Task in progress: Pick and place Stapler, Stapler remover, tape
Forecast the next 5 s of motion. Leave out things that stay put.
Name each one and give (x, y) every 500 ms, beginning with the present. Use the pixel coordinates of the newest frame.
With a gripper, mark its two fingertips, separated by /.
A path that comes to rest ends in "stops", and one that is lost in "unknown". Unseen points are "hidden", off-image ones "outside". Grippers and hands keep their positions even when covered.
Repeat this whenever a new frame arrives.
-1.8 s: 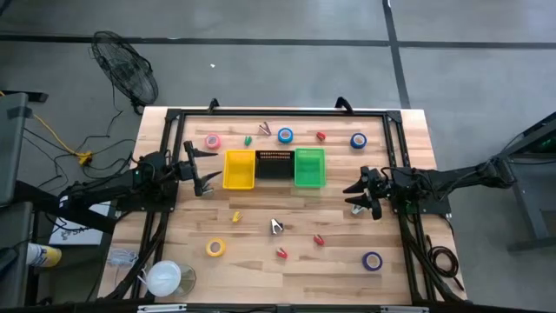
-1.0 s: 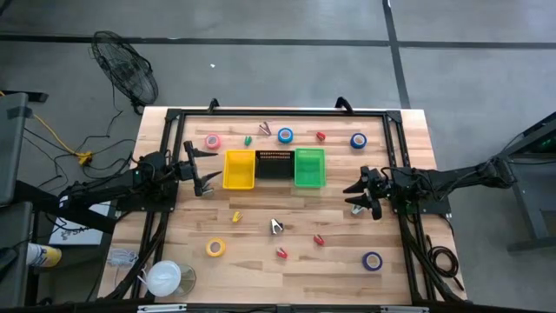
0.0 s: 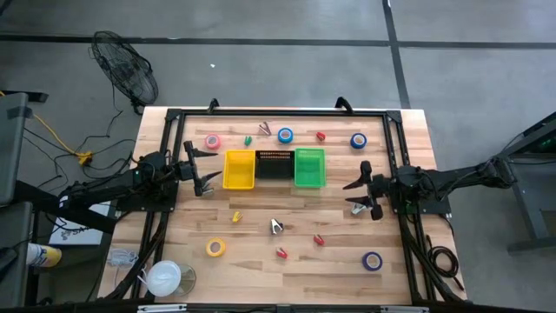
robot's right gripper: (345, 200)/(343, 190) (343, 185)/(343, 177) (351, 153)/(355, 148) (350, 150)/(356, 147) (355, 143)/(363, 139) (365, 149)/(372, 145) (355, 149)/(361, 143) (353, 143)/(359, 137) (352, 142)/(357, 137) (353, 146)/(359, 141) (351, 145)/(356, 142)

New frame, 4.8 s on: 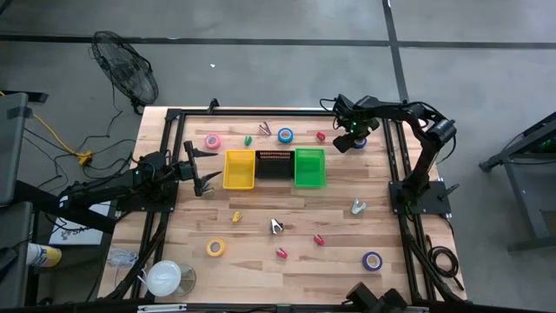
robot's right gripper: (351, 146)/(357, 142) (352, 145)/(355, 143) (353, 145)/(355, 143) (357, 145)/(358, 144) (341, 146)/(342, 145) (319, 162)/(319, 161) (310, 167)/(310, 165) (307, 169)/(308, 167) (306, 168)/(307, 166) (310, 168)/(311, 166) (311, 169)/(312, 162)

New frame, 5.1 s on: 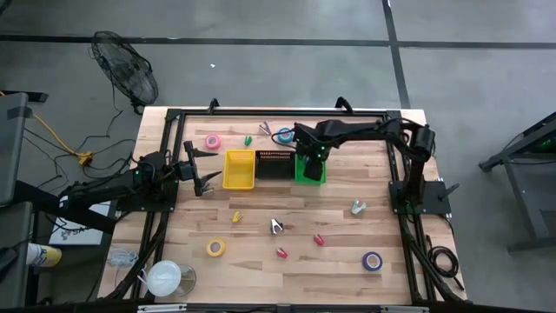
purple tape roll: (372, 261) (372, 261) (372, 261) (372, 261) (372, 261) hidden hidden hidden hidden (322, 172) (315, 166)
robot's right gripper: (311, 168)/(313, 161) (320, 165)/(324, 156) (331, 184)/(336, 175) (346, 212)/(354, 206) (359, 248)/(369, 245) (360, 265)/(370, 263) (361, 265)/(370, 263) (364, 259)/(365, 258) (342, 222)/(343, 221) (321, 185)/(322, 183) (312, 173)/(312, 172)

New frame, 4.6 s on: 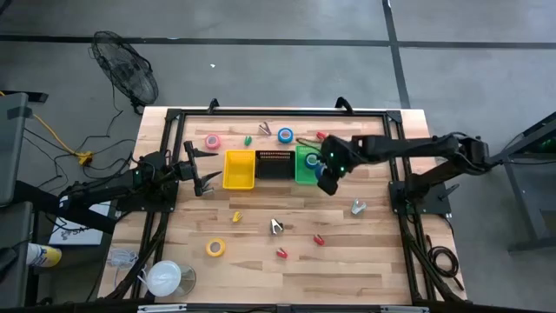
purple tape roll: (322, 172) (313, 164) hidden hidden hidden hidden hidden (311, 173) stops
robot's right gripper: (319, 180)/(319, 179) (311, 174)/(311, 172) (307, 171)/(308, 170) (308, 172)/(309, 171) (306, 175)/(307, 174) (308, 175)/(309, 174) (308, 177)/(311, 175) (308, 178)/(311, 175) (308, 180)/(311, 178) (308, 180)/(314, 174) (310, 157)/(317, 149)

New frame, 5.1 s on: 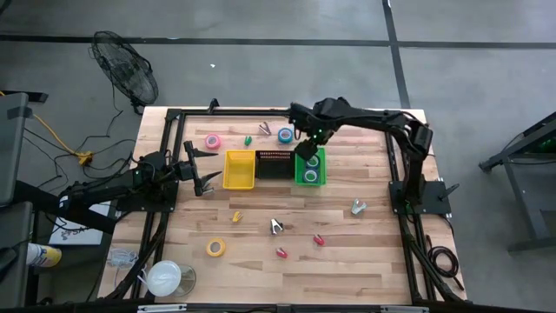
robot's right gripper: (313, 149)/(320, 141) (327, 138)/(334, 131) (322, 130)/(327, 122) (320, 129)/(325, 120) (320, 130)/(324, 122) (318, 136)/(322, 128) (318, 137)/(323, 129) (318, 137)/(323, 129) (318, 142)/(323, 135) (319, 141)/(324, 135) (320, 137)/(321, 135)

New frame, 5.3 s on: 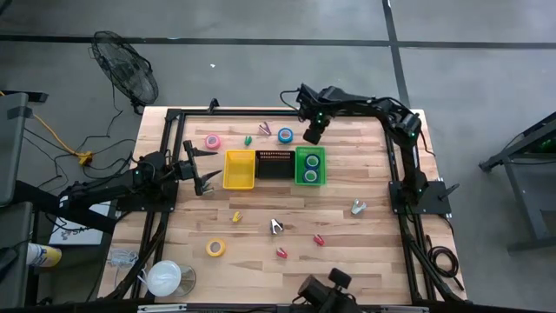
robot's right gripper: (316, 130)/(317, 128) (304, 142)/(304, 140) (288, 159)/(289, 156) (284, 165)/(284, 162) (284, 169)/(285, 164) (284, 171)/(286, 164) (281, 161)/(283, 153) (279, 148)/(282, 140) (280, 134)/(284, 127) (285, 132)/(290, 126) (285, 129)/(290, 124)

